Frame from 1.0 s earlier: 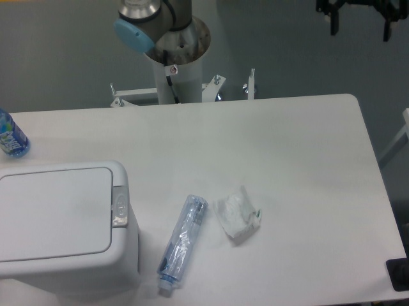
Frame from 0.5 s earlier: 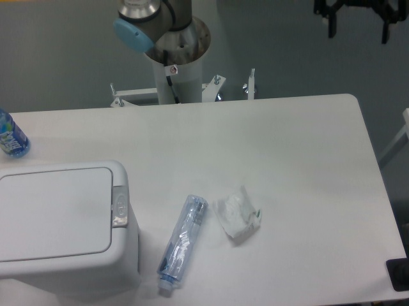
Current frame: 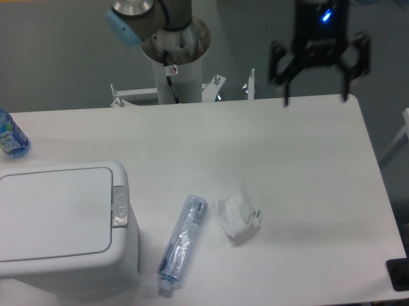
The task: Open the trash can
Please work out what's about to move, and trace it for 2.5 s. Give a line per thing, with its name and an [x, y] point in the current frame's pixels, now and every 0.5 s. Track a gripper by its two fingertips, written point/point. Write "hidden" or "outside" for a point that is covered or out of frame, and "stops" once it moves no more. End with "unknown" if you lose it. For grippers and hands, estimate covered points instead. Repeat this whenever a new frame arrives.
white trash can lid: [54, 214] [54, 214] [54, 214] [54, 214] [54, 214] [19, 199]
gripper: [346, 97]/[292, 102] [264, 158]/[214, 163] [206, 194]/[156, 196] [185, 205]/[135, 206] [182, 210]/[132, 210] [177, 212]/[128, 212]

